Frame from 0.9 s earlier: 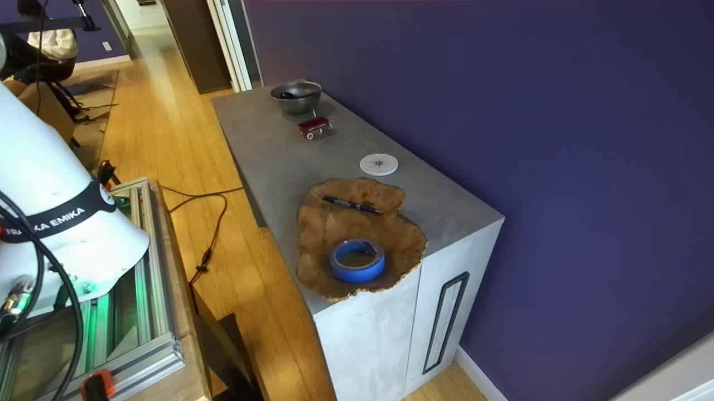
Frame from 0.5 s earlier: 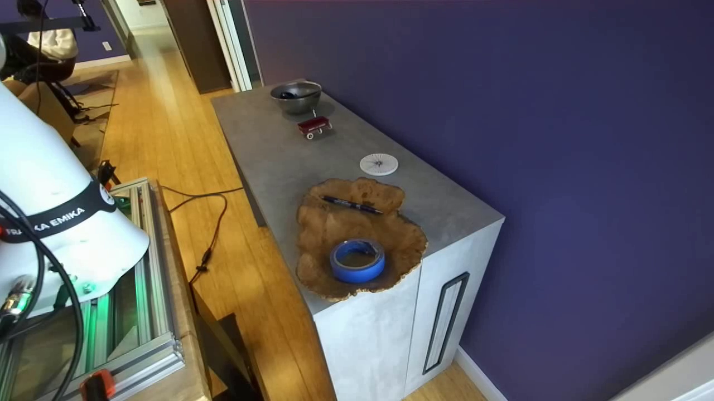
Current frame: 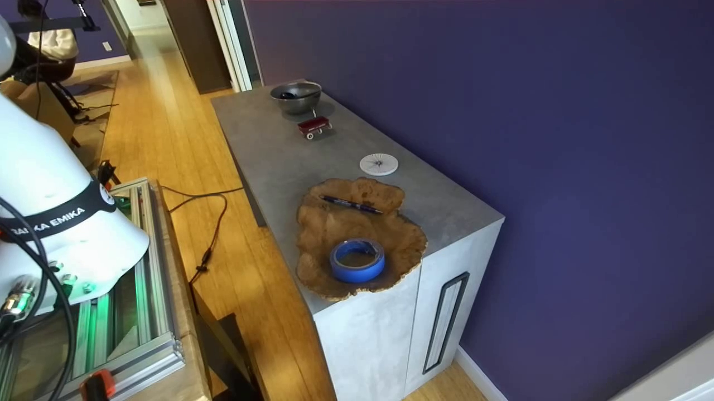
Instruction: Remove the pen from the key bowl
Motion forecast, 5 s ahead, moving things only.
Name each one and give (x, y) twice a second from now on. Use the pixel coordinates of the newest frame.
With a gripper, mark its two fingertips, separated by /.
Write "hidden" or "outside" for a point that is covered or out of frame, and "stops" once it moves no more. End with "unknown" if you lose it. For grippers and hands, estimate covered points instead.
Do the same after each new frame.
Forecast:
dark blue pen: (353, 205) (353, 205) (353, 205) (353, 205) (353, 205) (353, 205) (353, 205) (353, 206) (350, 203) (358, 159) (313, 137)
gripper: outside (237, 30)/(258, 22) (261, 56)/(286, 42) (304, 156)/(322, 138) (326, 193)/(339, 170) (351, 200)/(364, 173) (360, 217)/(372, 191) (369, 221)/(373, 210) (372, 212)/(373, 207) (380, 164)/(380, 159) (331, 124)/(330, 121)

